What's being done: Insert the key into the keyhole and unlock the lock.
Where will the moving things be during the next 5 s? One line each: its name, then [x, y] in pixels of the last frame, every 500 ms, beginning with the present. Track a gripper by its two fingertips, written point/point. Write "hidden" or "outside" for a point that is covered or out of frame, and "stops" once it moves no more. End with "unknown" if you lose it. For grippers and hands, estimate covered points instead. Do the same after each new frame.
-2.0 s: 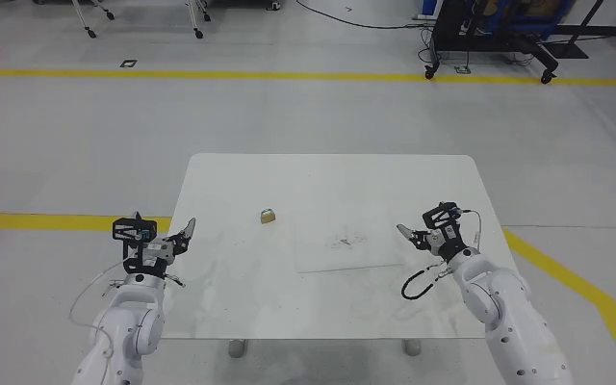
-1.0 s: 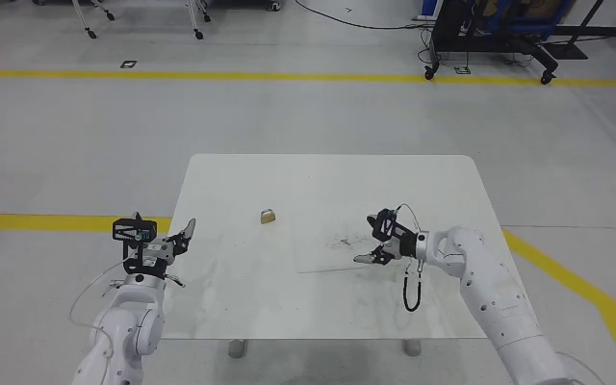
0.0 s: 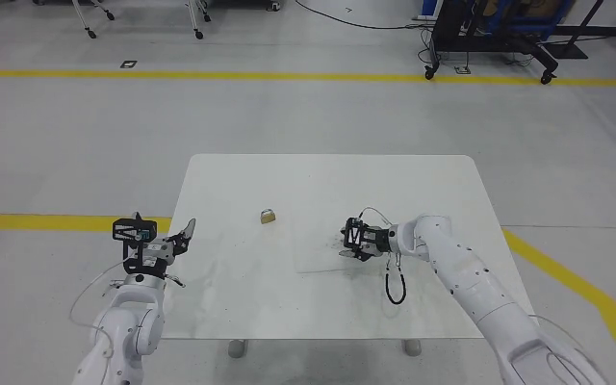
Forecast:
small silver key: [346, 242] [346, 237] [349, 214] [353, 211] [353, 211] [353, 211] [339, 210] [321, 209] [306, 208] [304, 206] [300, 204]
robot's left gripper: [141, 214]/[203, 222] [141, 214]/[203, 222] [141, 214]/[203, 222] [141, 214]/[203, 222] [203, 208]/[249, 222] [242, 191]/[270, 193] [275, 210]/[268, 212] [291, 202]/[291, 213] [300, 208]/[298, 214] [305, 214]/[305, 215] [296, 207]/[296, 207]
robot's right gripper: [341, 257]/[344, 232] [343, 236]/[343, 236] [350, 212]/[350, 212] [354, 208]/[354, 208] [354, 208]/[354, 208] [354, 208]/[354, 208] [327, 208]/[327, 208] [309, 207]/[309, 207] [308, 201]/[308, 201] [306, 200]/[306, 200] [302, 206]/[302, 206]

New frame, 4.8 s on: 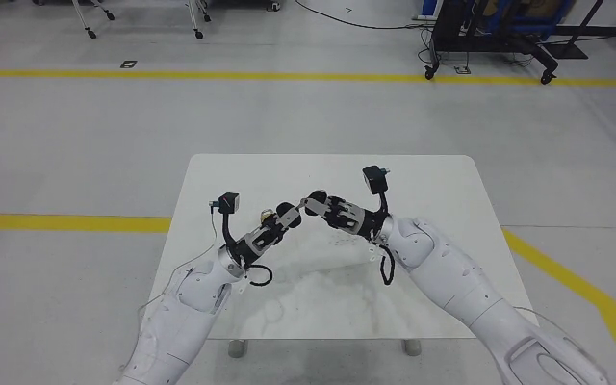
robot's left gripper: [299, 209]/[299, 209] [293, 205]/[293, 205] [292, 204]/[292, 205] [287, 203]/[287, 203] [294, 209]/[294, 209] [295, 210]/[295, 211] [291, 207]/[292, 213] [275, 200]/[286, 226] [264, 197]/[292, 244] [250, 194]/[274, 236] [264, 196]/[279, 222]
robot's right gripper: [305, 202]/[305, 201] [301, 209]/[301, 209] [301, 211]/[301, 210] [310, 224]/[306, 199] [304, 228]/[304, 203] [298, 215]/[299, 211] [302, 210]/[302, 210] [308, 206]/[308, 206] stops

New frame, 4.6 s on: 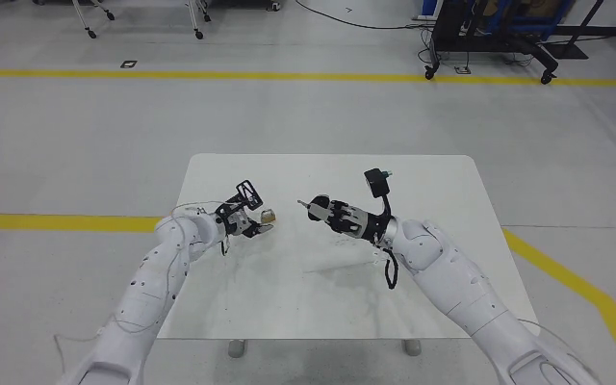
brass padlock: [268, 217] [265, 215] [265, 216] [269, 225] [270, 226] [270, 227] [270, 227] [286, 214] [291, 207] [294, 193] [295, 191]
small silver key: [304, 204] [304, 204] [304, 204] [304, 204] [304, 204] [304, 204] [304, 204] [303, 202] [307, 192] [319, 178] [327, 171]
robot's left gripper: [252, 194]/[274, 232] [264, 196]/[279, 223] [271, 210]/[271, 211] [275, 224]/[276, 225] [275, 222]/[278, 230] [274, 225]/[275, 227] [276, 223]/[276, 223] [290, 206]/[291, 206] [289, 186]/[290, 186] [302, 188]/[302, 187] [299, 180]/[299, 180]
robot's right gripper: [308, 206]/[308, 206] [308, 206]/[308, 206] [308, 206]/[308, 206] [308, 206]/[308, 206] [308, 206]/[308, 206] [308, 206]/[308, 206] [308, 206]/[308, 206] [306, 204]/[306, 204] [313, 194]/[313, 194] [327, 173]/[327, 173] [329, 173]/[329, 173]

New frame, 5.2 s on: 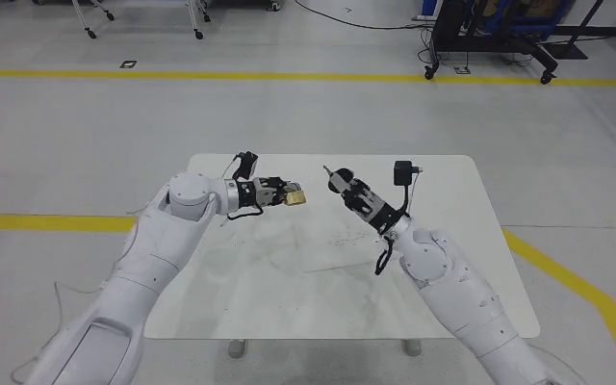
brass padlock: [295, 194] [302, 195] [300, 183] [299, 179] [300, 183] [302, 187] [304, 189] [305, 190] [306, 191] [307, 193] [309, 195]
small silver key: [328, 171] [324, 197] [313, 202] [304, 214] [304, 212] [311, 208] stops
robot's left gripper: [301, 188]/[302, 188] [309, 193]/[310, 192] [304, 174]/[304, 174] [302, 169]/[302, 168] [306, 174]/[306, 173] [308, 177]/[308, 176] [309, 180]/[309, 180] [312, 183]/[312, 183] [311, 182]/[311, 182] [313, 184]/[313, 184] [314, 186]/[315, 185]
robot's right gripper: [330, 174]/[330, 174] [328, 199]/[329, 198] [312, 205]/[313, 204] [309, 217]/[309, 217] [308, 214]/[308, 214] [313, 211]/[313, 211] stops

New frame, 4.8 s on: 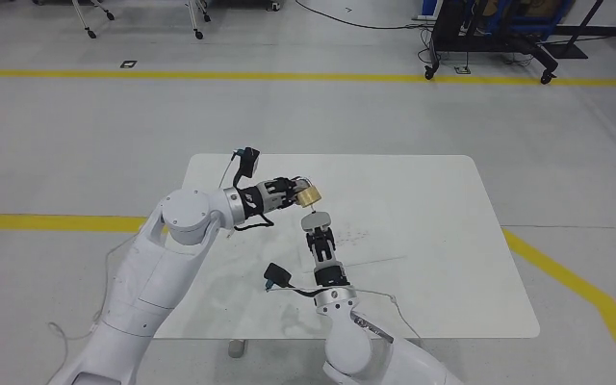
brass padlock: [307, 193] [313, 198] [312, 198] [310, 196] [303, 186] [301, 186] [302, 192] [305, 200] [309, 208] [309, 197] [308, 196]
small silver key: [312, 208] [316, 209] [316, 208] [314, 206] [308, 200] [305, 200] [306, 207] [307, 216] [312, 223] [313, 212] [313, 211]
robot's left gripper: [313, 184]/[313, 184] [318, 190]/[318, 190] [319, 193]/[320, 193] [317, 186]/[317, 185] [310, 177]/[310, 176] [305, 173]/[306, 173] [312, 187]/[312, 187] [312, 186]/[312, 186] [317, 198]/[317, 198] [314, 186]/[315, 186] [314, 185]/[314, 185]
robot's right gripper: [314, 212]/[314, 211] [316, 210]/[316, 210] [316, 215]/[314, 207] [314, 223]/[316, 204] [307, 223]/[319, 205] [311, 224]/[311, 224] [305, 231]/[305, 230] [301, 237]/[301, 236] [302, 237]/[303, 236] [301, 243]/[315, 218] [306, 225]/[312, 214]

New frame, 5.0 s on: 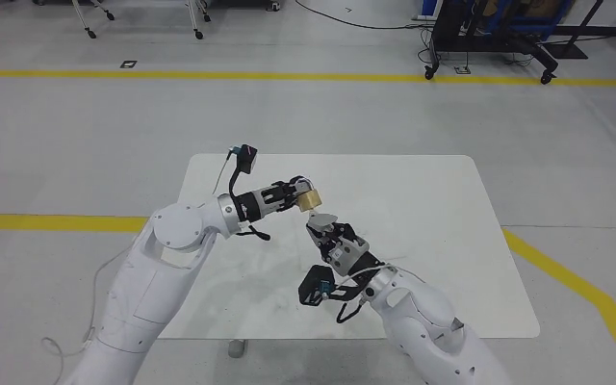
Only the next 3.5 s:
brass padlock: [308, 196] [309, 197] [309, 196] [308, 193] [319, 215] [338, 239] [340, 234] [339, 233]
small silver key: [313, 211] [313, 212] [318, 209] [321, 207] [327, 224] [345, 248] [345, 243] [345, 242]
robot's left gripper: [314, 185]/[314, 185] [316, 187]/[316, 187] [317, 185]/[318, 185] [308, 177]/[308, 177] [321, 203]/[322, 203] [342, 232]/[343, 232] [317, 201]/[353, 197] [228, 130]/[281, 137]
robot's right gripper: [306, 225]/[312, 214] [312, 217]/[313, 216] [318, 209]/[318, 209] [320, 209]/[321, 208] [364, 229]/[425, 190] [362, 230]/[427, 189] [362, 230]/[427, 189] [471, 189]/[584, 200]

